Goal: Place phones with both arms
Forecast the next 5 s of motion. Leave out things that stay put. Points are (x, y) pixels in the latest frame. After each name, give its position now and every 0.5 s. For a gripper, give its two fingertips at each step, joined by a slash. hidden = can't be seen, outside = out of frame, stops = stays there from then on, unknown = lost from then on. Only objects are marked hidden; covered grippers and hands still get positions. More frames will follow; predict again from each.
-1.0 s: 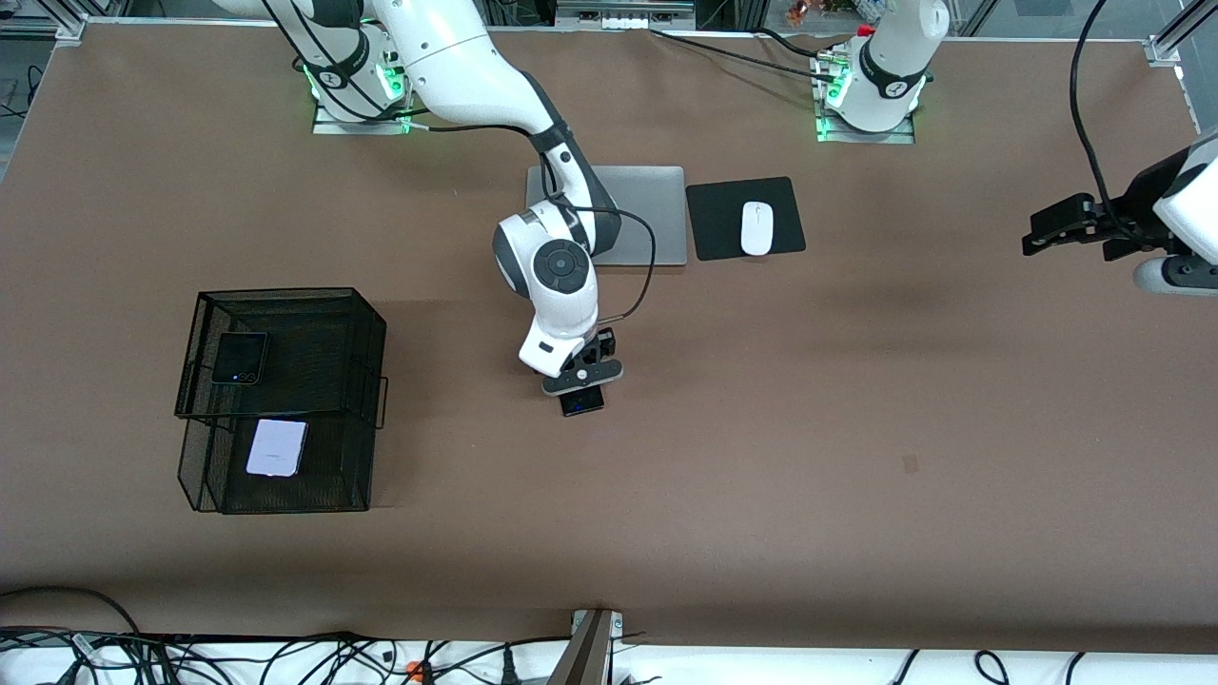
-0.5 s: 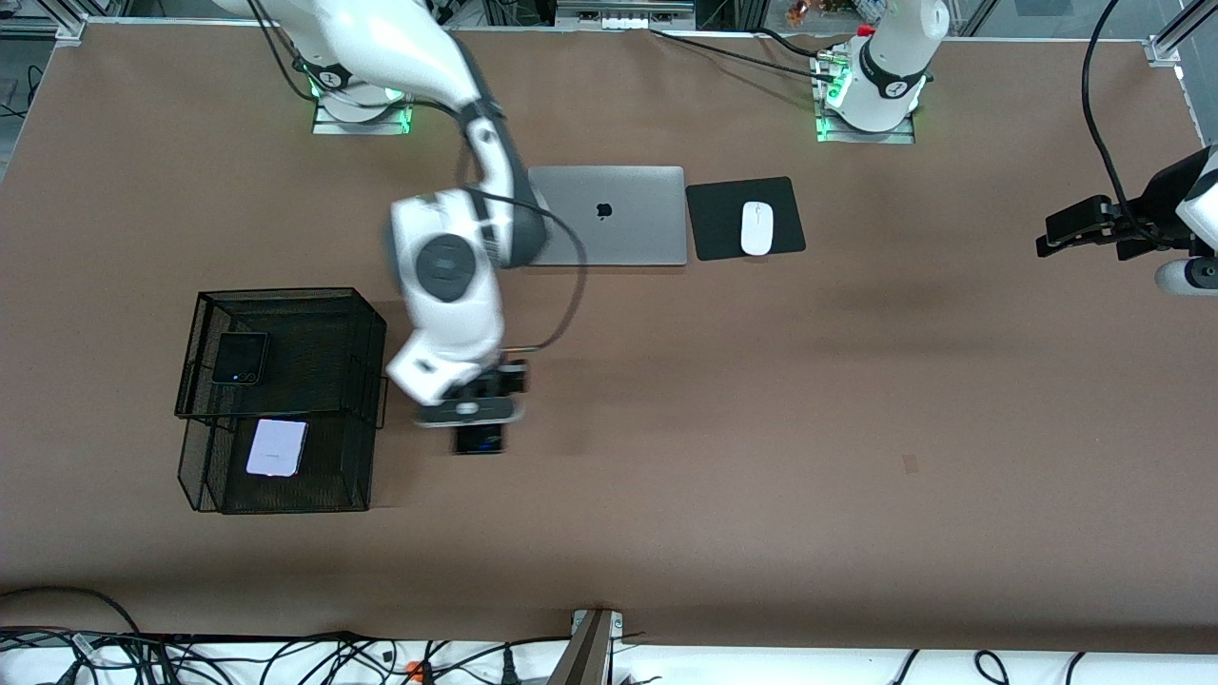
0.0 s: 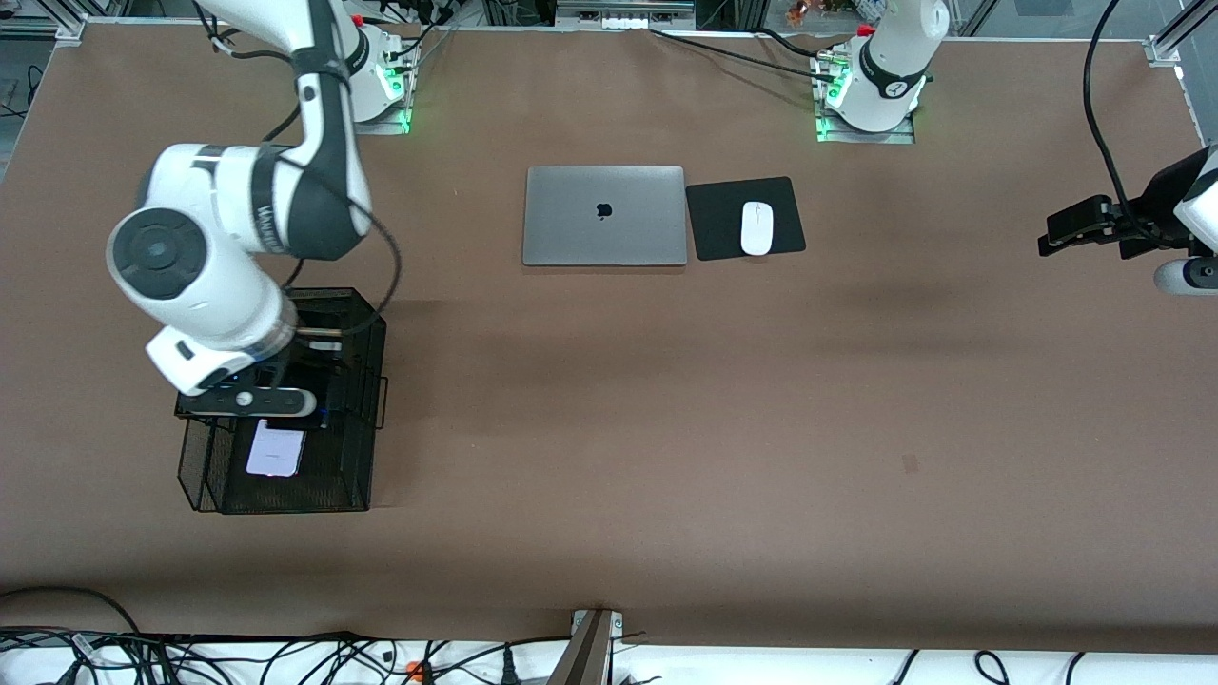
long black phone: (291, 384) (293, 328) (301, 318) (304, 332) (306, 344) stops
robot's right gripper: (278, 365)/(334, 368) (271, 324)/(319, 329) (281, 315)/(327, 321) (280, 328)/(325, 334) (290, 334)/(335, 342) (276, 334)/(333, 342) (214, 299)/(276, 308) (171, 297)/(233, 307) (166, 310)/(230, 316) (158, 318)/(223, 322) (174, 308)/(240, 310)

